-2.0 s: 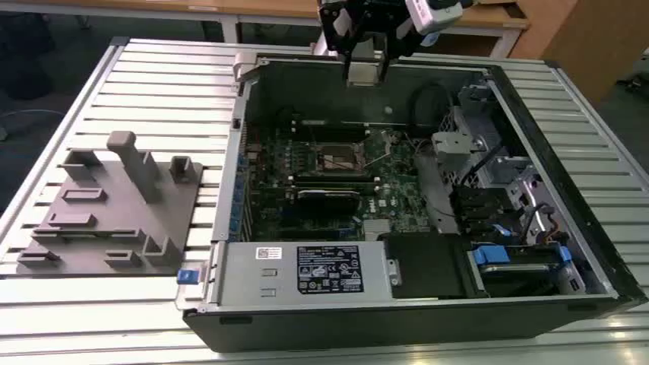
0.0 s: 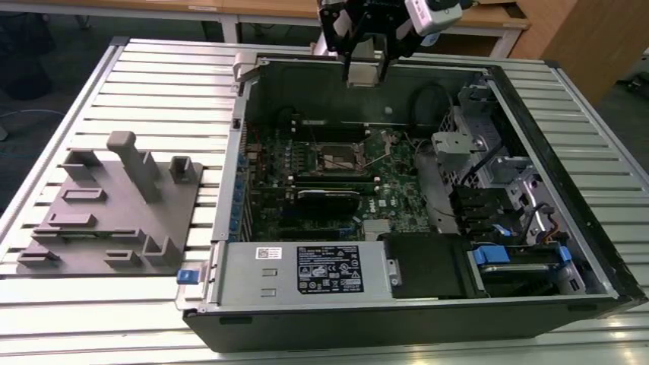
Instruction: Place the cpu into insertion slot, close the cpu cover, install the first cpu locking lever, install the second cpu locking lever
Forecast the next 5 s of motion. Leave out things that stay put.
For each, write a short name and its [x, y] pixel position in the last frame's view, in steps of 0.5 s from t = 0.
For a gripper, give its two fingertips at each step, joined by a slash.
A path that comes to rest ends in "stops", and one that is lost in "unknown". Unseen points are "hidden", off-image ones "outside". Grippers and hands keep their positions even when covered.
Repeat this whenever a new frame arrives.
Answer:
silver square cpu: [362, 75] [362, 77] [361, 78] [361, 79] [361, 81] [361, 84] [360, 86] stops
gripper: [377, 79]/[346, 77] [376, 82]/[345, 80] [376, 83]/[345, 81] [376, 83]/[345, 81] [375, 86]/[345, 84] [375, 87]/[345, 85] [375, 90]/[344, 88] stops

